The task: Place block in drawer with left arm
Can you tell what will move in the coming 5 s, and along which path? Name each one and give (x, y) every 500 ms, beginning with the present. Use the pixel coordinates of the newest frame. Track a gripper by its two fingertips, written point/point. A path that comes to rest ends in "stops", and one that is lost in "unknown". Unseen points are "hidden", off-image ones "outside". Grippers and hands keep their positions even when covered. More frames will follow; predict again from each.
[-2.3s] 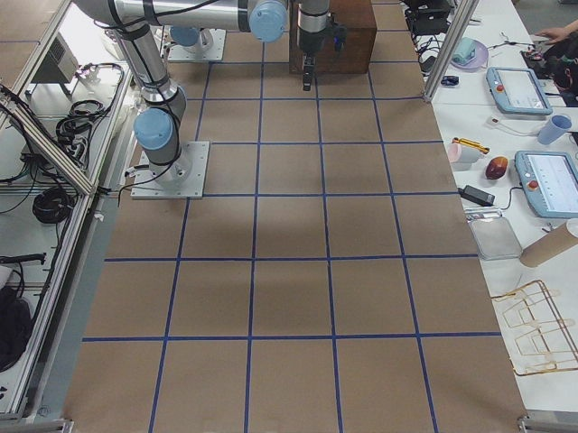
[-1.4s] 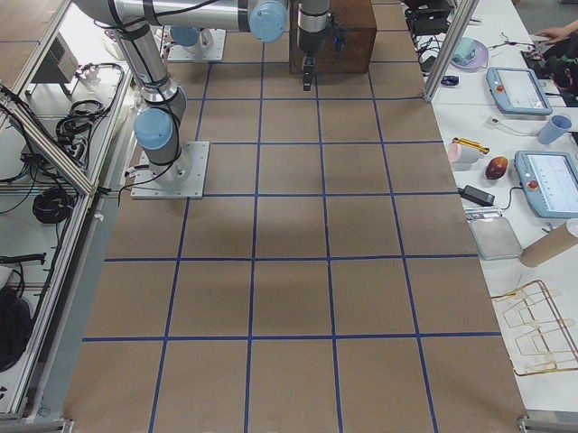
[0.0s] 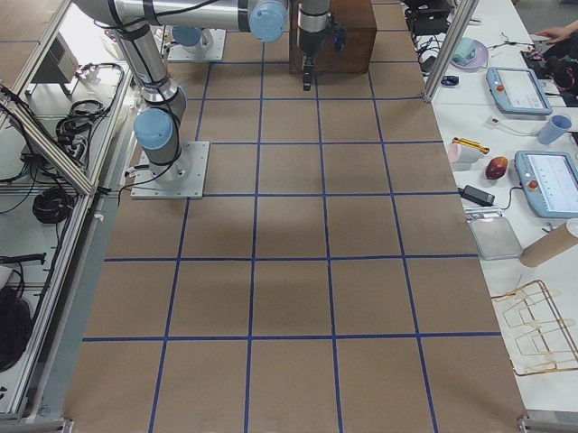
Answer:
robot's left gripper: outside outside outside outside outside outside (317, 1)/(317, 5) stops

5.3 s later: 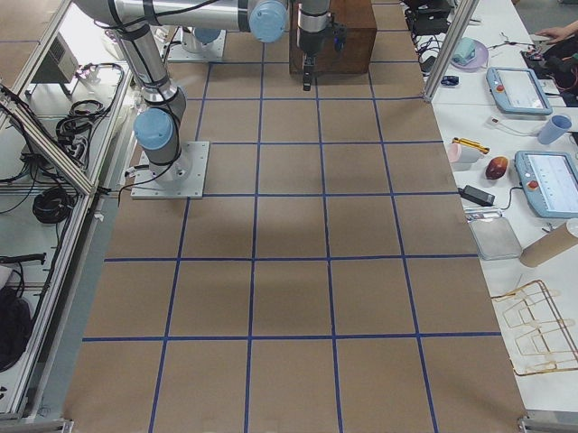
robot's left gripper: (319, 1)/(320, 5) outside/(319, 3) outside/(318, 2) outside/(318, 0) outside outside outside outside outside outside outside

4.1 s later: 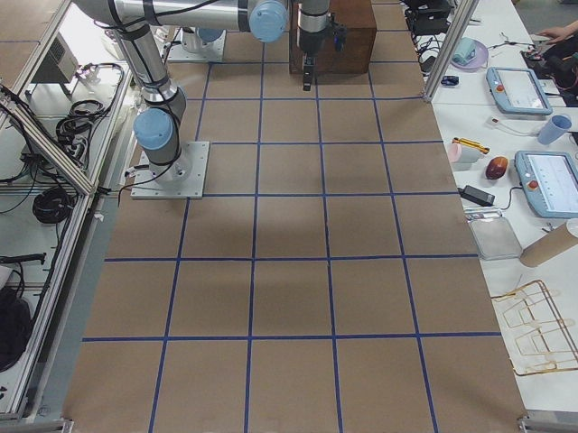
robot's left gripper: outside outside outside outside outside outside outside/(335, 1) outside/(334, 3) outside/(333, 3) outside/(333, 0) outside

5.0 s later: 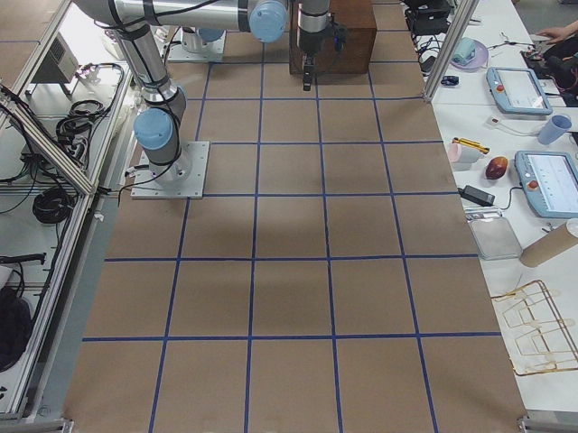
robot's left gripper: outside outside outside outside outside outside outside outside/(320, 2) outside/(320, 4) outside/(321, 0) outside

